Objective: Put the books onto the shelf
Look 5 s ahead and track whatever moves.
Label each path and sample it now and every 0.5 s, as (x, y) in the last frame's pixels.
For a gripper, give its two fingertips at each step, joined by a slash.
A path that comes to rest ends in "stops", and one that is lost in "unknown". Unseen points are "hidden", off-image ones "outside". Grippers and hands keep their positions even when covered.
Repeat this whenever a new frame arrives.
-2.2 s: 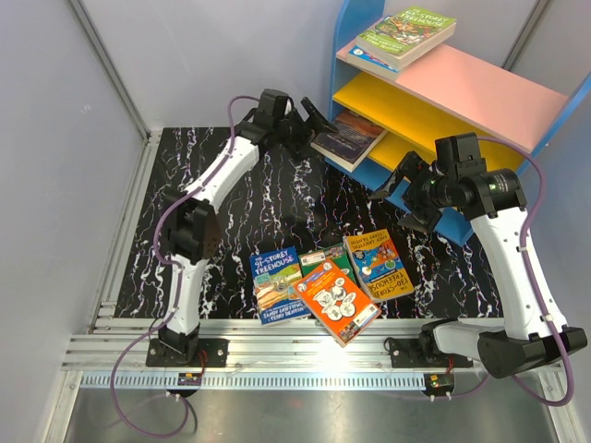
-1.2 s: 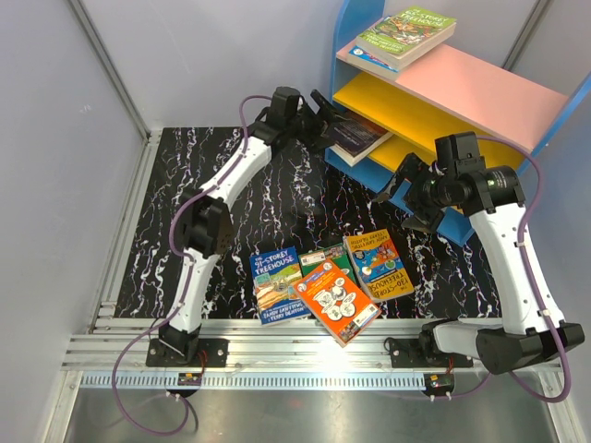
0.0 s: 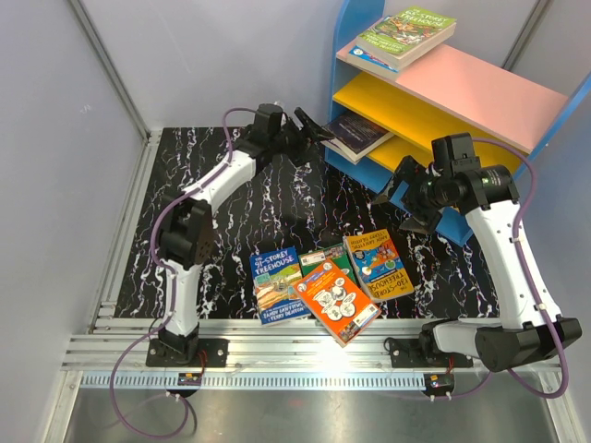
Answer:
dark-covered book: (359, 130) (359, 130) (359, 130) (364, 128) (366, 127) (366, 127) (367, 127) (373, 122) stops
robot's left gripper: (318, 154)/(331, 136) (333, 145)/(333, 145) (336, 146)/(336, 146) (341, 140)/(341, 140) (337, 140)/(337, 140) (328, 152)/(328, 152) (335, 152)/(335, 152) (341, 142)/(341, 142) (302, 178)/(312, 162) (275, 238)/(296, 223) (304, 297)/(327, 288)
robot's right gripper: (374, 202)/(401, 225) (372, 204)/(399, 226) (373, 207)/(400, 229) (379, 205)/(406, 227) (380, 205)/(407, 227) (380, 207)/(407, 229) (381, 209)/(408, 231) (383, 211)/(410, 233) (371, 222)/(396, 244) (338, 278)/(363, 296) (339, 296)/(363, 314)

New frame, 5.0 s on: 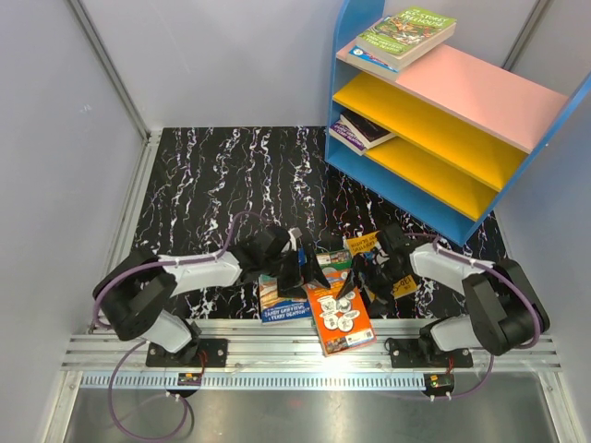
orange book: (339, 311) (334, 311) (328, 263) (328, 239) (336, 227) (341, 222) (343, 217) (350, 204) (358, 187) (361, 171) (357, 160)
yellow 130-Storey Treehouse book: (381, 266) (393, 275) stops
robot's left gripper: (306, 297)/(329, 287) (310, 295)/(333, 285) (278, 258)/(299, 244) (286, 251)/(305, 232) (296, 259)/(315, 238) (303, 251)/(319, 229) (320, 226)/(323, 221) (317, 227)/(321, 222) (337, 202)/(339, 198) (340, 181)/(341, 177) (347, 170)/(349, 165)
robot's right gripper: (338, 298)/(362, 316) (351, 312)/(353, 313) (342, 260)/(347, 264) (336, 240)/(339, 245) (346, 228)/(348, 234) (349, 226)/(348, 234) (351, 225)/(350, 232) (355, 191)/(350, 224) (382, 200)/(380, 232) (379, 198)/(382, 230) (377, 199)/(381, 231)

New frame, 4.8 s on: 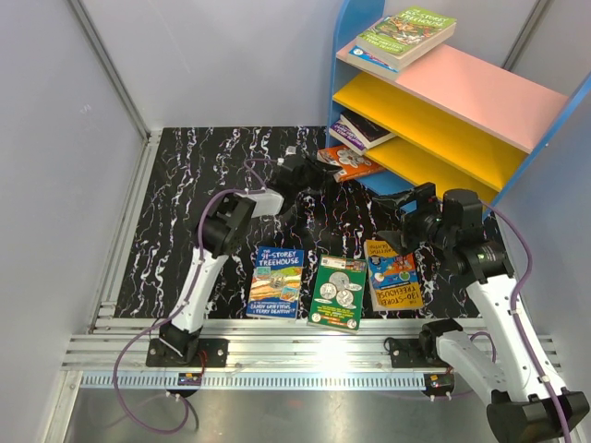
dark green book: (338, 293) (338, 293) (338, 293) (338, 293) (338, 293) (336, 296) (328, 292) (314, 282) (300, 272) (286, 268) (297, 271)
blue 91-Storey Treehouse book: (275, 282) (275, 282) (275, 282) (275, 282) (275, 282) (275, 282) (272, 283) (265, 284) (258, 283) (252, 278) (254, 281)
yellow 130-Storey Treehouse book: (393, 275) (393, 275) (393, 275) (393, 275) (392, 273) (386, 272) (381, 272) stops
robot's left gripper: (338, 173)/(340, 168) (352, 173)/(355, 163) (325, 190)/(334, 166) (307, 204)/(330, 189) (306, 274)/(334, 273) (313, 299)/(341, 299) (308, 304)/(335, 303) (296, 254)/(326, 267) (287, 271)/(309, 302) (282, 270)/(303, 303) (289, 280)/(292, 285)
robot's right gripper: (376, 198)/(380, 231) (384, 198)/(387, 230) (382, 203)/(386, 235) (368, 265)/(388, 291) (349, 297)/(373, 319) (337, 299)/(362, 320) (336, 307)/(344, 313) (333, 301)/(342, 307) (304, 274)/(313, 280) (294, 265)/(302, 272) (298, 268)/(307, 274)

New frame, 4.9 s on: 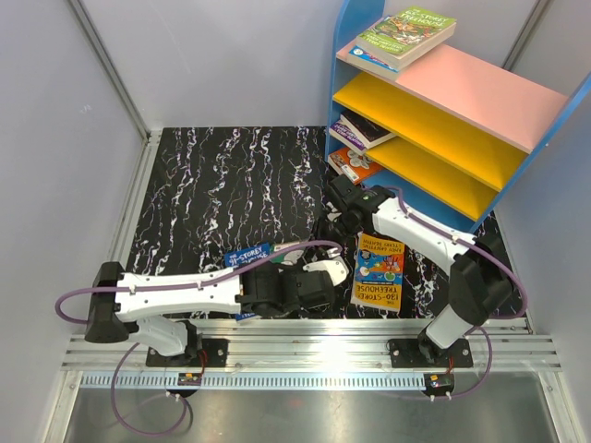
dark green book: (295, 273) (312, 252) (330, 230) (348, 208) (350, 182) (351, 155) (354, 164) (348, 165) (339, 171) (333, 176) (333, 176)
robot's left gripper: (289, 281)/(292, 284) (283, 267)/(288, 272) (315, 227)/(318, 225) (333, 211)/(333, 206) (337, 187)/(336, 182) (341, 161)/(339, 155) (344, 179)/(341, 157) (328, 179)/(337, 156) (322, 188)/(340, 169) (315, 190)/(336, 172) (290, 203)/(298, 198)
robot's right gripper: (298, 268)/(307, 274) (304, 212)/(334, 231) (364, 197)/(392, 219) (364, 209)/(392, 232) (362, 206)/(390, 229) (361, 214)/(389, 237) (362, 220)/(390, 243) (359, 226)/(385, 250) (360, 230)/(386, 254) (362, 233)/(388, 257) (361, 238)/(388, 261)

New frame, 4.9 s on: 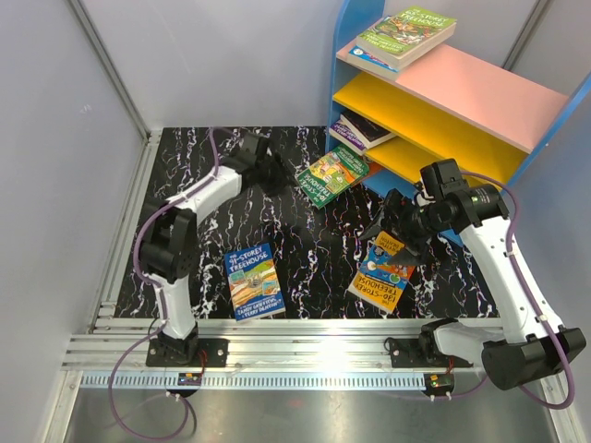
dark green book: (333, 176) (333, 176) (335, 175) (341, 170) (349, 165) (356, 160) (358, 159) (358, 159) (362, 155) stops
robot's left gripper: (288, 192)/(298, 185) (299, 203)/(305, 200) (305, 202)/(305, 202) (314, 188)/(315, 188) (332, 185)/(332, 185) (344, 162)/(344, 162) (336, 181)/(336, 181) (328, 176)/(328, 176) (343, 175)/(343, 175) (345, 181)/(345, 181) (281, 187)/(300, 173)
robot's right gripper: (361, 238)/(388, 261) (362, 239)/(389, 263) (363, 239)/(390, 261) (363, 238)/(391, 260) (364, 237)/(392, 259) (366, 238)/(393, 259) (369, 238)/(396, 259) (368, 243)/(396, 264) (370, 243)/(397, 264) (370, 239)/(398, 260) (344, 246)/(368, 265)

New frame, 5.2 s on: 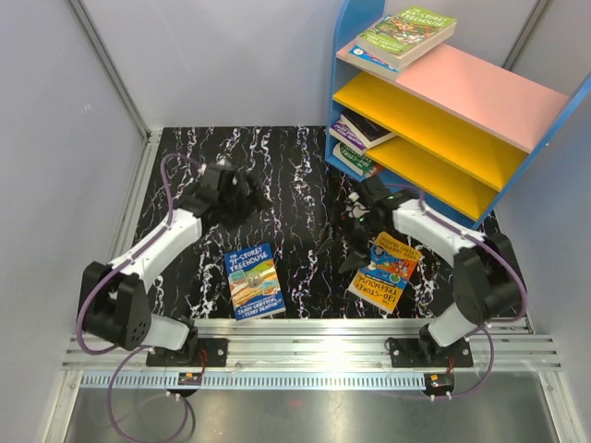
blue 91-Storey Treehouse book: (254, 281) (254, 282) (255, 282) (259, 283) (273, 260) (283, 243) (287, 218) (293, 196) (306, 197) (334, 181) (390, 147)
robot's left gripper: (247, 221)/(271, 205) (211, 290)/(237, 272) (229, 276)/(254, 260) (238, 278)/(262, 262) (240, 270)/(260, 255) (272, 246)/(274, 243) (274, 221)/(274, 220) (274, 194)/(270, 191) (294, 199)/(290, 194) (300, 183)/(299, 179) (298, 186)/(298, 186)
robot's right gripper: (316, 254)/(340, 270) (273, 267)/(296, 280) (257, 278)/(272, 287) (272, 289)/(277, 292) (280, 269)/(285, 271) (294, 255)/(300, 256) (295, 221)/(323, 231) (310, 203)/(335, 215) (306, 195)/(324, 206) (335, 182)/(341, 185) (441, 121)/(445, 128)

